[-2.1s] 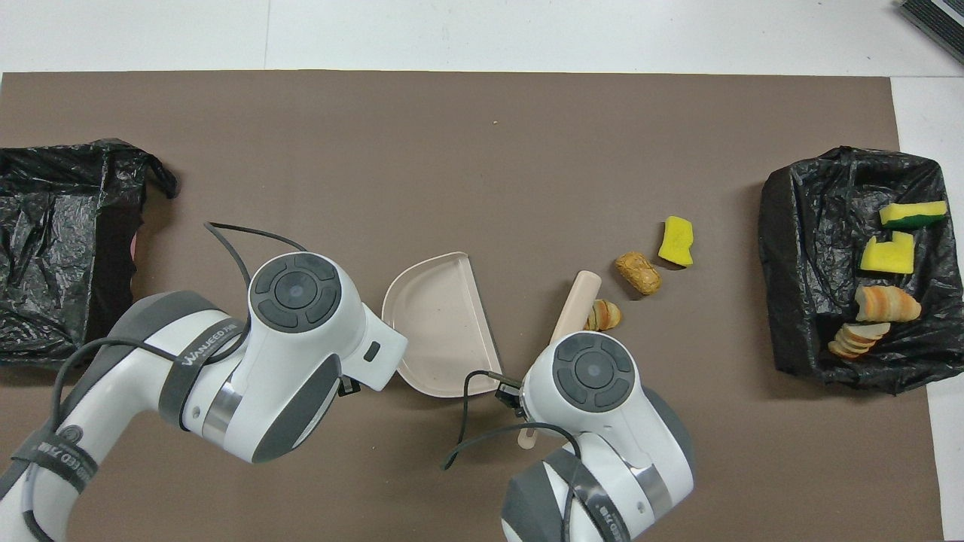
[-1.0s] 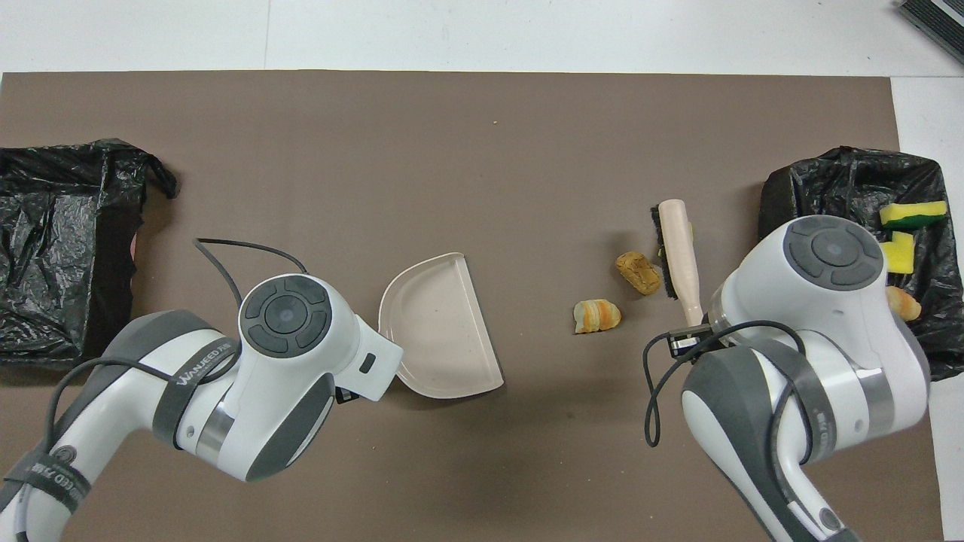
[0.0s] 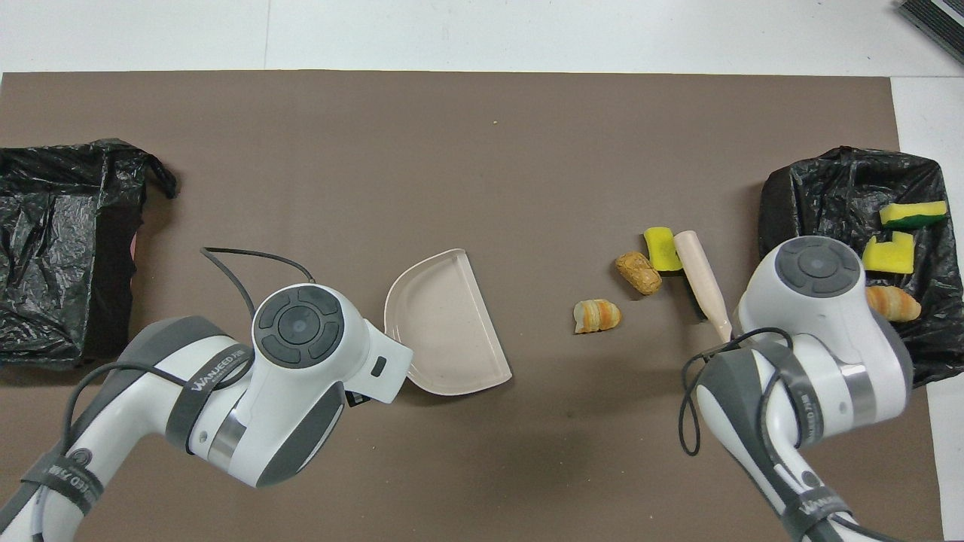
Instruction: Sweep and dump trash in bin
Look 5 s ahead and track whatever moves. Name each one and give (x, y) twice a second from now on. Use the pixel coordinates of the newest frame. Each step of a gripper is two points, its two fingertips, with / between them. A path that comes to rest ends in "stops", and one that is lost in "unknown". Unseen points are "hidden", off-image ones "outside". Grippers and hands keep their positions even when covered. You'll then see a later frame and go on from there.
beige dustpan: (426, 331) (426, 331) (426, 331) (424, 326) (423, 321) (423, 321) (422, 321) (421, 321) (418, 316) (405, 300) (366, 276)
beige hand brush: (714, 304) (624, 327) (540, 350) (499, 369) (524, 371) (587, 367) (579, 370) (530, 379) (486, 389) (469, 403) (482, 443)
yellow and green sponge piece: (663, 248) (581, 266) (494, 290) (445, 304) (434, 307) (434, 307) (434, 307) (433, 307) (427, 303) (410, 287) (367, 261)
brown bread nugget: (637, 273) (575, 306) (491, 346) (449, 360) (443, 358) (443, 358) (443, 358) (442, 358) (437, 353) (428, 333) (396, 297)
striped croissant piece: (597, 316) (583, 334) hidden (526, 327) (531, 329) (533, 330) (528, 330) (524, 330) hidden (458, 307) (419, 268)
robot's left gripper: (354, 366)/(348, 348) (355, 366)/(348, 348) (355, 366)/(348, 348) (355, 366)/(348, 348) (355, 366)/(347, 349) (356, 366)/(347, 349) (355, 366)/(347, 349) (354, 367)/(346, 350) (355, 367)/(345, 350) (355, 364)/(342, 351) (321, 327)/(303, 317)
robot's right gripper: (752, 364)/(736, 370) (651, 393)/(635, 397) (560, 422)/(544, 425) (520, 440)/(504, 445) (559, 456)/(542, 463) (631, 436)/(614, 440) (603, 442)/(587, 443) (541, 450)/(525, 451) (500, 465)/(483, 468) (488, 467)/(470, 471) (499, 522)/(481, 524)

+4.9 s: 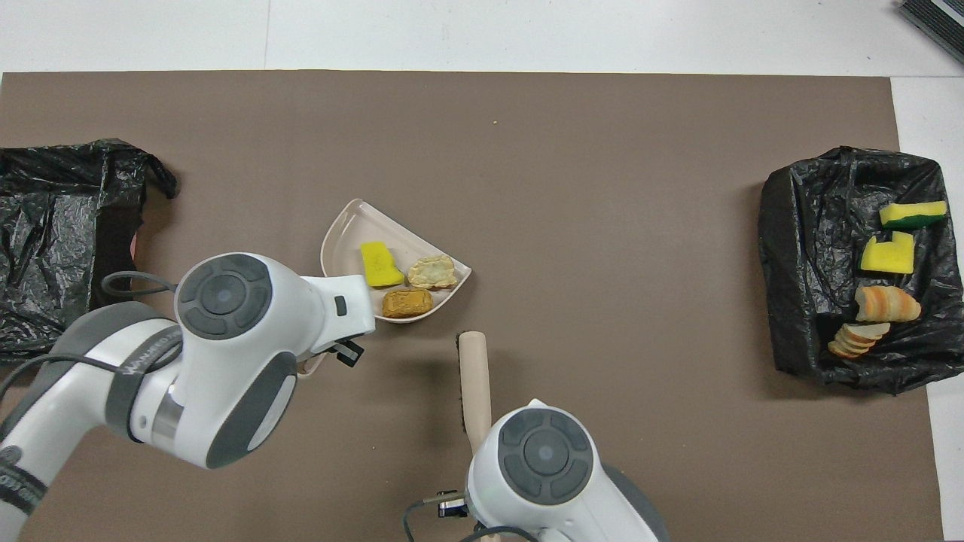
beige dustpan: (378, 279) (328, 271) (327, 280) (327, 285) (327, 285) (321, 275) (311, 258) (237, 253) (125, 255) (30, 260) (2, 277)
beige hand brush: (479, 432) (489, 476) (481, 475) (479, 471) stops
yellow and green sponge piece: (380, 263) (328, 254) (326, 265) (325, 272) (325, 273) (321, 262) (313, 243) (237, 238) (120, 239) (33, 241) hidden
brown bread nugget: (407, 303) (363, 283) (361, 295) (360, 302) (360, 303) (356, 293) (349, 276) (273, 273) (154, 280) (66, 285) hidden
striped croissant piece: (431, 273) (384, 255) (379, 263) (377, 268) (377, 269) (372, 260) (364, 242) (291, 237) (178, 240) (68, 251) (6, 273)
robot's left gripper: (336, 339)/(319, 328) (291, 316)/(272, 307) (287, 347)/(269, 339) (293, 354)/(271, 346) (310, 364)/(257, 343) (302, 366)/(278, 356) (293, 349)/(276, 341) (234, 316)/(215, 308) (96, 323)/(76, 313) outside outside
robot's right gripper: (497, 505)/(479, 508) outside outside outside outside (503, 499)/(475, 497) (563, 430)/(518, 422) (655, 342)/(592, 323) (790, 285)/(719, 265) (941, 275)/(850, 252) outside/(874, 242)

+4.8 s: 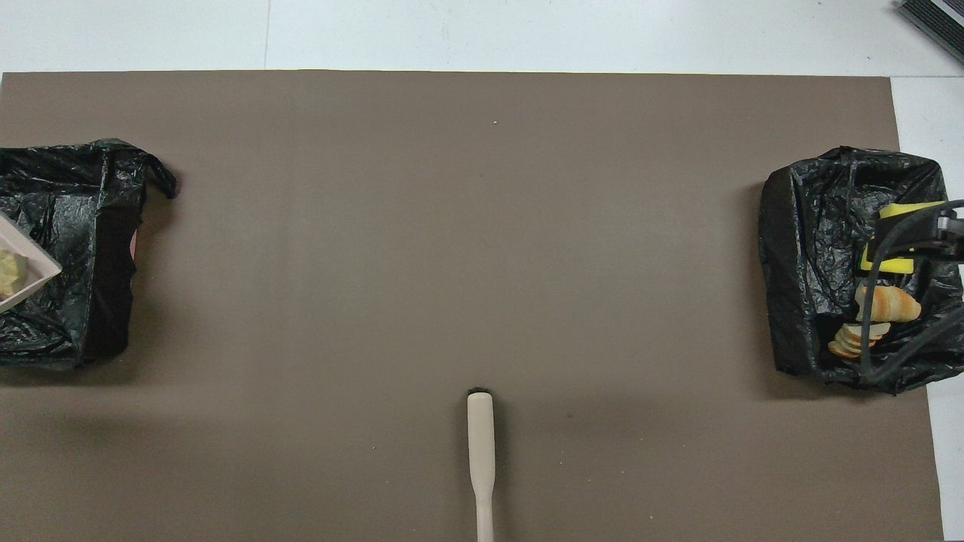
beige dustpan: (3, 271) (0, 285) hidden hidden hidden hidden hidden hidden (0, 298) hidden (7, 247)
yellow and green sponge piece: hidden hidden hidden hidden hidden hidden hidden hidden (10, 294) (13, 280) (27, 274)
brown bread nugget: hidden hidden (18, 298) (36, 294) (53, 290) stops
striped croissant piece: (6, 273) hidden (22, 257) (32, 255) (42, 254) (45, 253) (45, 253) (40, 252) (33, 251) stops
robot's right gripper: outside/(879, 250) outside/(871, 241) outside/(878, 248) outside/(890, 255) outside/(900, 254) outside/(899, 254) outside/(884, 258) stops

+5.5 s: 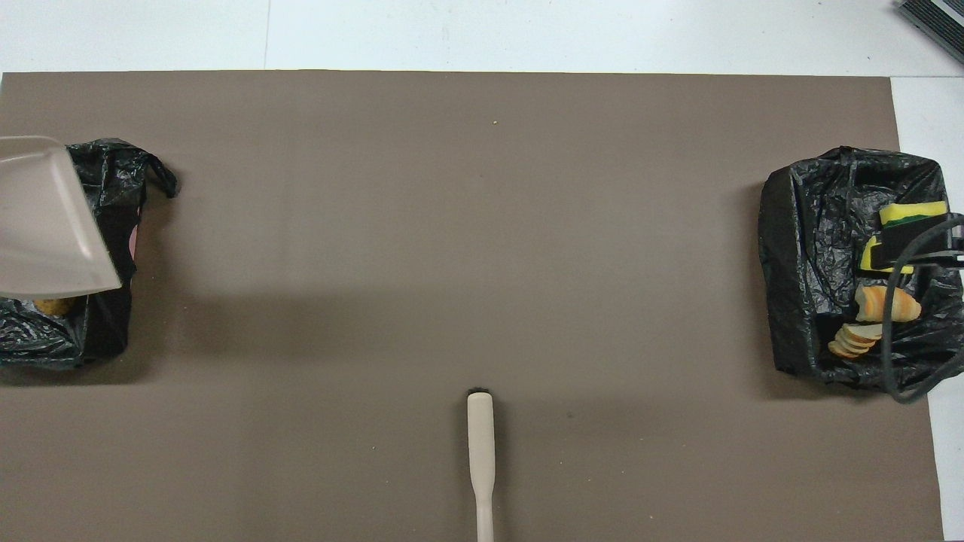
beige dustpan: (24, 223) (152, 171) (287, 168) (384, 184) (465, 213) (486, 233) (499, 245) stops
robot's left gripper: outside (66, 254)/(41, 239) (262, 262)/(236, 256) (392, 263)/(369, 263) (484, 291)/(464, 291) (496, 317)/(477, 317) (514, 312)/(472, 311) (446, 246)/(384, 251) (275, 234)/(204, 231) (180, 267)/(97, 260) (105, 301)/(5, 294)

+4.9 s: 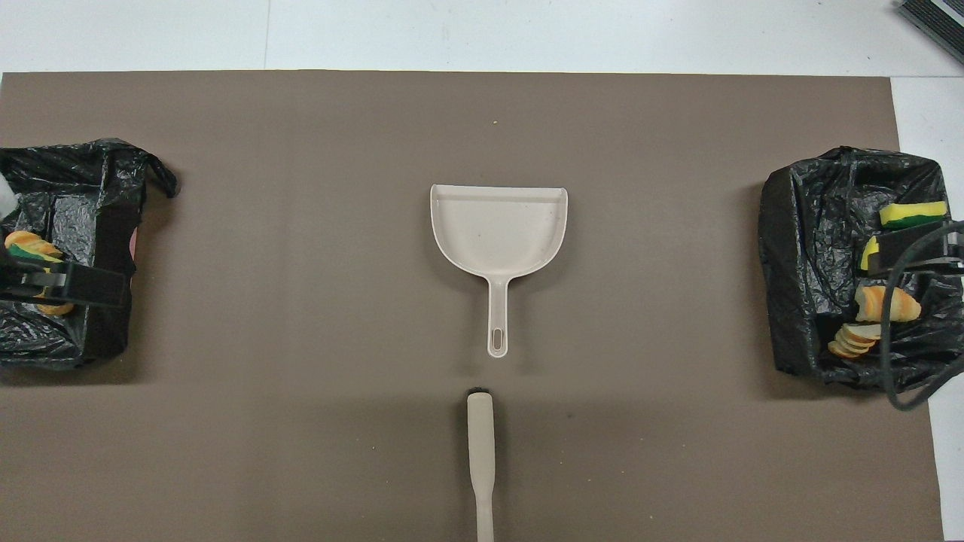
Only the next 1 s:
robot's left gripper: (113, 295)/(16, 288) (100, 303)/outside (91, 289)/outside

